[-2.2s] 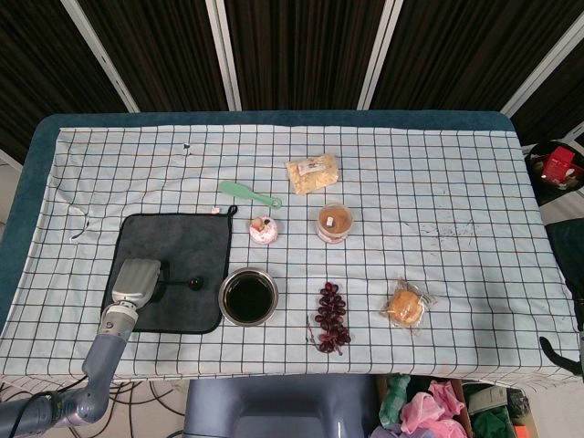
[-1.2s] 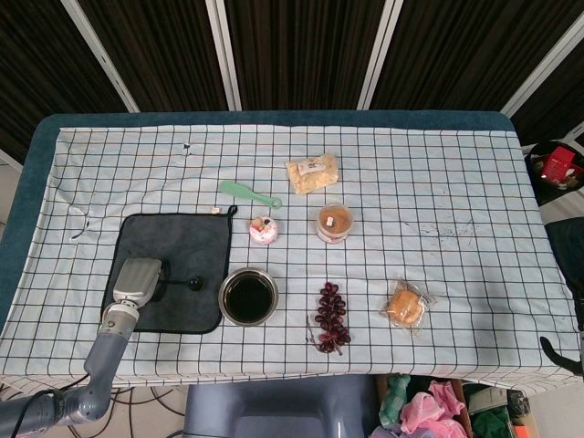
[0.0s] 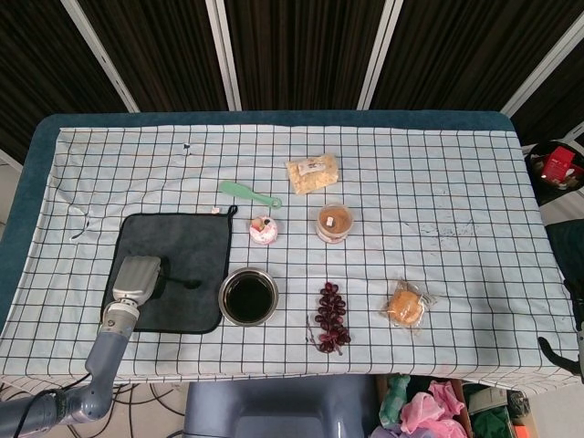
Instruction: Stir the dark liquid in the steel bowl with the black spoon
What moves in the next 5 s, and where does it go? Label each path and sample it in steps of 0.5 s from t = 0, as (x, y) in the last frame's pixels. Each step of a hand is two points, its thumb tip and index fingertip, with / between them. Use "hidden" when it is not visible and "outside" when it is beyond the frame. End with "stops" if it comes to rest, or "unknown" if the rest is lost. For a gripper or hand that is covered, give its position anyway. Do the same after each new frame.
black spoon: (175, 280) (173, 273) (197, 257) (239, 256) (257, 267) (252, 275) (246, 279) (250, 283) (258, 287) (265, 293) (252, 298)
left robot hand: (163, 280)/(164, 273) (162, 272)/(162, 265) (185, 251)/(187, 243) (237, 242)/(232, 237) (265, 247)/(252, 244) (263, 254)/(248, 249) (256, 258)/(243, 253) (263, 261)/(249, 254) (273, 264)/(260, 257) (285, 273)/(272, 266) (268, 278)/(256, 272)
right robot hand: (540, 339)/(566, 281) (541, 339)/(566, 281) (543, 339)/(570, 283) (549, 339)/(577, 288) (552, 339)/(582, 291) stops

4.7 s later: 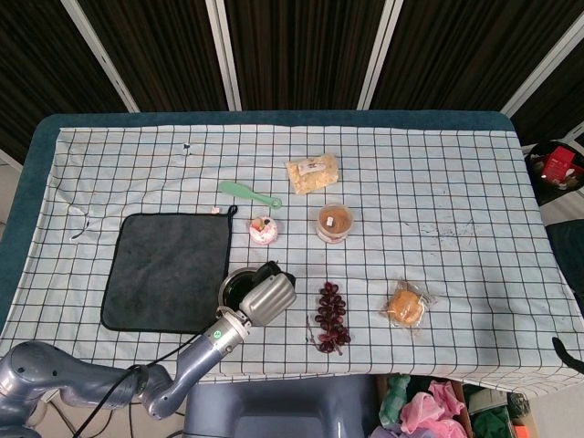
black spoon: (266, 297) (243, 298) (240, 284) (260, 286) (258, 300) (245, 303) (247, 293) (263, 296) (248, 302) (241, 291) (254, 292)
left robot hand: (289, 278)/(276, 271) (254, 278)/(243, 273) (249, 262)/(235, 255) (277, 268)/(264, 260) (277, 288)/(264, 280) (259, 289)/(248, 282) (263, 278)/(251, 269) (285, 281)/(272, 271) (264, 286)/(253, 278) (255, 275)/(241, 266) (272, 276)/(258, 266)

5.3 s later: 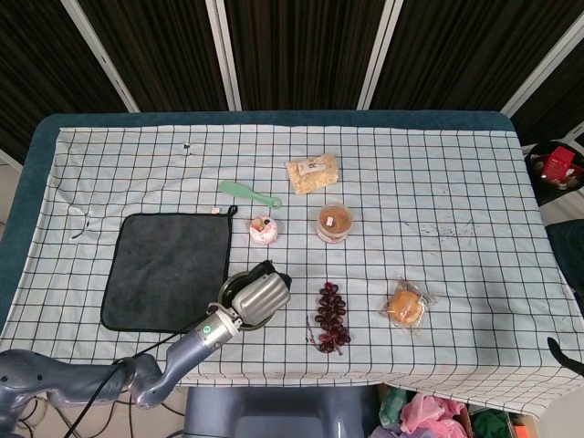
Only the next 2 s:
black spoon: (265, 295) (255, 288) (249, 286) stops
left robot hand: (286, 278)/(272, 268) (270, 273)/(255, 262) (262, 264)/(242, 257) (229, 252)/(214, 244) (128, 276)/(138, 219)

